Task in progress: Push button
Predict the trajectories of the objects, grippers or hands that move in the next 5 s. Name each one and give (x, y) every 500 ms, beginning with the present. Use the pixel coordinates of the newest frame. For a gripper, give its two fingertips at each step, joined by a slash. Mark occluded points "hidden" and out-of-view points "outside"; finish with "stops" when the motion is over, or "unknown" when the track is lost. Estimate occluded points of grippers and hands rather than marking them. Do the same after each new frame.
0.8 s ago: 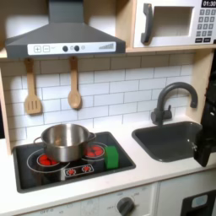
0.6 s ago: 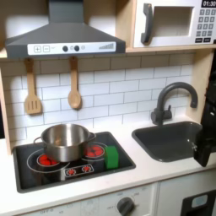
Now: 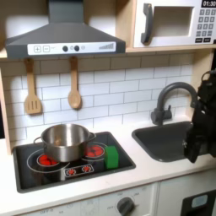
gripper: (190, 159)/(209, 153) (173, 148)/(192, 143) (157, 135)/(175, 131) (140, 123)/(157, 119) (131, 113)/(137, 112) (119, 104)/(119, 104) (106, 94)/(106, 94) (98, 85)/(98, 85) (91, 74)/(91, 74) (84, 65)/(84, 65) (80, 60)/(80, 60)

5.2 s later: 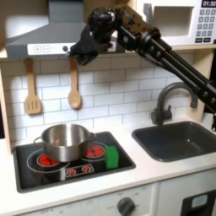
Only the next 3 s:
gripper: (78, 59)/(78, 59) (76, 56)/(76, 56) (76, 52)/(76, 52) (76, 49)/(76, 49) (78, 46)/(78, 46) (77, 46)/(77, 46) (76, 45)/(76, 45)

